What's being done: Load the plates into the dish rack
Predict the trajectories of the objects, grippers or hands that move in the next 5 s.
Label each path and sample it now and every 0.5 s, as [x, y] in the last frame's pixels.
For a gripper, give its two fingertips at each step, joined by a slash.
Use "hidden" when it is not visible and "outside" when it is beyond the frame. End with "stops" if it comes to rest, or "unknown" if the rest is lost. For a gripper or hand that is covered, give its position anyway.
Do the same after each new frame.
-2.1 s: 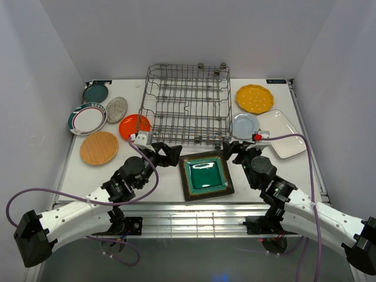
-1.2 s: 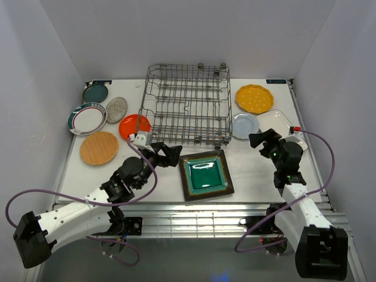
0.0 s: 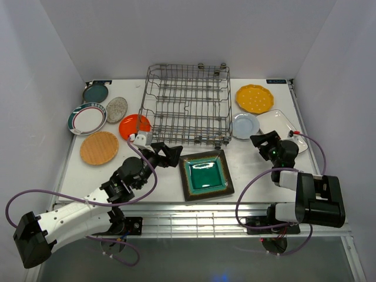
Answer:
small light blue plate: [245, 126] [245, 126] [245, 126] [245, 126] [246, 124] [248, 121] [249, 119] [251, 98] [240, 80] [229, 82] hidden
right gripper: [255, 146]/[250, 136] [254, 140]/[250, 131] [252, 139]/[248, 130] [252, 136]/[249, 131] [253, 133]/[251, 129] [254, 130]/[252, 126] [256, 127]/[254, 123] [256, 109]/[257, 104] [242, 93]/[245, 88] [228, 93]/[232, 90] [225, 96]/[229, 94]

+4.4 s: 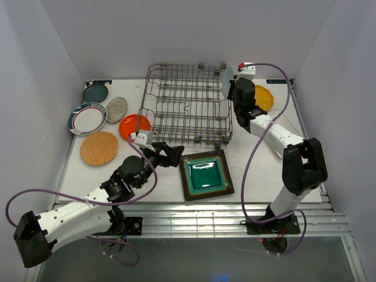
right gripper: [229, 92]/[232, 90] [226, 95]/[229, 94] [223, 99]/[227, 98] [221, 100]/[224, 100] [218, 100]/[221, 100] [215, 101]/[218, 100] stops

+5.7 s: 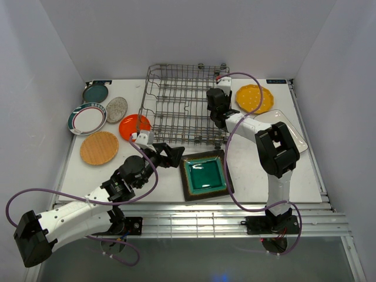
right gripper: [213, 100]/[221, 100] [212, 101]/[219, 100] [212, 102]/[217, 101] [211, 101]/[216, 100] [210, 100]/[215, 99] [210, 97]/[215, 96] [210, 96]/[215, 96] [209, 99]/[213, 98] [207, 101]/[212, 101] [207, 101]/[213, 101] [203, 97]/[217, 97]

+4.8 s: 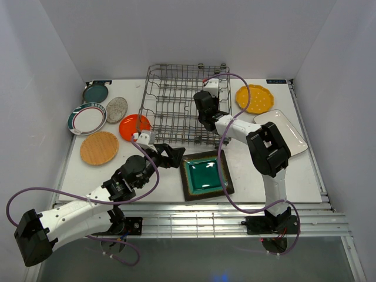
right gripper: [206, 100]/[214, 99] [196, 92]/[223, 93] [206, 81]/[239, 86] [231, 94]/[265, 107] [249, 115]/[277, 117] [263, 137]/[281, 127] [275, 141]/[282, 154] [275, 145]/[282, 156] [276, 146]/[283, 156] [277, 145]/[282, 154] [279, 144]/[282, 151]

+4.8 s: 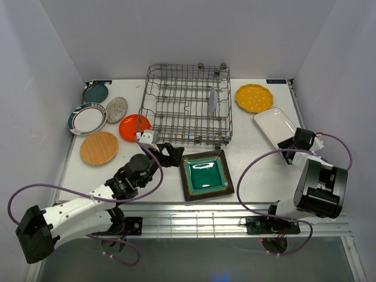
white rectangular plate: [280, 132] [277, 125] [277, 128] [278, 130] [278, 132] [277, 132] [274, 132] [277, 127] [278, 121] [277, 106] [268, 93]
right gripper: [278, 144]/[281, 153] [280, 143]/[283, 149] [281, 145]/[283, 147] [283, 146]/[285, 149] [284, 148]/[286, 150] [284, 149]/[285, 152] [283, 148]/[284, 151] [286, 142]/[288, 145] [289, 135]/[290, 138] [291, 120]/[292, 123] [286, 105]/[287, 108]

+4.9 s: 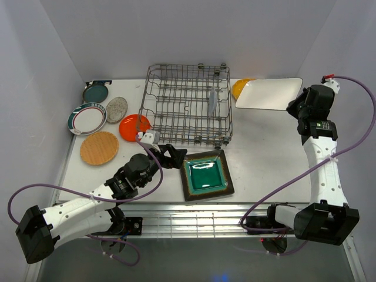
white rectangular plate: [269, 94] [259, 86] [249, 78] [246, 79] [238, 82] [235, 83] [228, 84] [226, 83] [227, 82] [227, 82] [225, 86]
right gripper: [287, 107]/[288, 110] [277, 93]/[278, 96] [267, 78]/[269, 81] [262, 75]/[265, 77] [249, 75]/[253, 77] [241, 75]/[244, 77] [229, 76]/[232, 76] [225, 75]/[228, 75] [225, 73]/[229, 73] [225, 73]/[228, 73] [223, 77]/[226, 77]

